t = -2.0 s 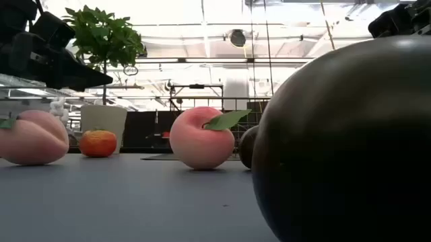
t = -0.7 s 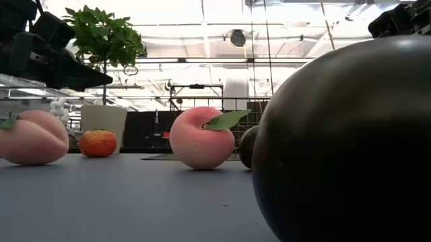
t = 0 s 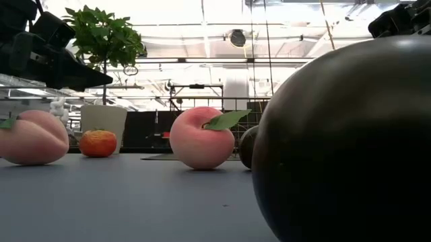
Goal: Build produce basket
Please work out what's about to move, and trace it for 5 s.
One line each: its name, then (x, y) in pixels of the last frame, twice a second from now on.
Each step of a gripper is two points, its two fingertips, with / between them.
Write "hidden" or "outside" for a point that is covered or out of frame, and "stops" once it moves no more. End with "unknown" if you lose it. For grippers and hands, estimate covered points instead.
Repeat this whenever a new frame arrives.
robot's right gripper: (332, 51)/(332, 51) (332, 51)/(332, 51) (332, 50)/(332, 50) (327, 26)/(327, 26) (328, 4)/(325, 10) outside/(296, 12) (318, 80)/(333, 80) (326, 111)/(346, 111) (330, 129)/(349, 132) (333, 131)/(351, 133) (328, 130)/(349, 132)

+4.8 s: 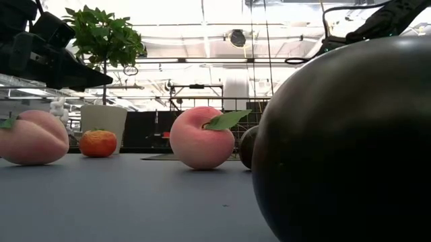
green apple: hidden hidden hidden hidden (276, 52) (253, 103) (248, 122) (249, 129) (251, 135) (253, 139) (254, 139)
robot's right gripper: (333, 131)/(351, 133) (326, 129)/(349, 133) (328, 130)/(348, 132) (315, 108)/(333, 110) (273, 34)/(286, 47) (228, 92)/(243, 98) (230, 113)/(244, 116) (234, 115)/(249, 117) (238, 102)/(253, 106) (257, 63)/(270, 72) (357, 38)/(368, 53)

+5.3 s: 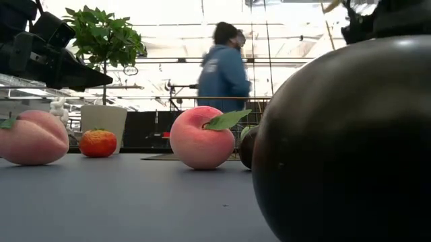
pink peach: hidden hidden hidden hidden (248, 77) (236, 93) (225, 111) (224, 130) (222, 140) stops
robot's right gripper: (393, 72)/(401, 75) (377, 119)/(389, 116) (365, 129)/(377, 131) (345, 83)/(356, 81) (250, 38)/(265, 47) (222, 91)/(234, 93) (212, 106)/(224, 109) (217, 110)/(233, 113) (218, 97)/(236, 103) (261, 26)/(278, 45) (369, 46)/(362, 78)

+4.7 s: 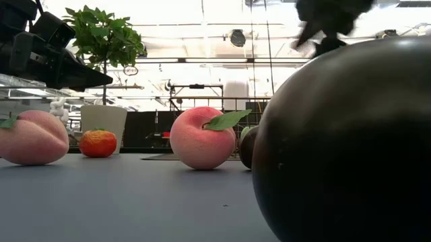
red-orange mango: hidden hidden hidden hidden hidden hidden hidden (277, 17) (257, 56) (241, 91) (239, 111)
robot's right gripper: (291, 33)/(300, 60) (428, 35)/(412, 77) outside outside outside (361, 37)/(349, 62) outside outside (238, 49)/(245, 59) (222, 80)/(229, 91) (220, 93)/(226, 102)

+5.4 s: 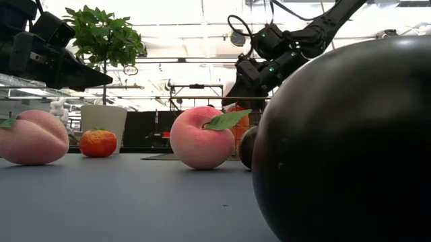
red-orange mango: (236, 124) (232, 134) (228, 142) stops
dark avocado: (260, 147) (260, 147) (260, 147) (260, 147) (260, 147) (261, 148) (263, 146) (264, 142) (254, 133) (227, 117) (205, 105)
robot's right gripper: (218, 92)/(226, 102) (212, 73)/(222, 85) outside/(224, 7) outside (247, 45)/(234, 86) (239, 78)/(232, 85) (244, 107)/(243, 111) (251, 127)/(255, 131) (228, 76)/(233, 87) (200, 29)/(210, 37) (194, 102)/(201, 106)

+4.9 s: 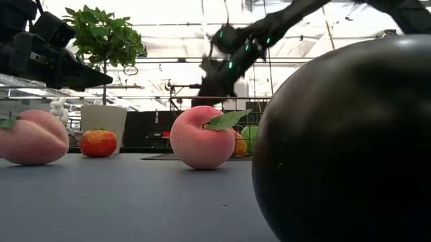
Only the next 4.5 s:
robot's right gripper: (194, 95)/(202, 100) (191, 110)/(199, 114) (188, 106)/(197, 110) (201, 43)/(203, 52) (202, 23)/(207, 35) (220, 34)/(234, 59) (186, 28)/(200, 42) (186, 62)/(194, 69) (170, 80)/(190, 100) (185, 102)/(197, 124)

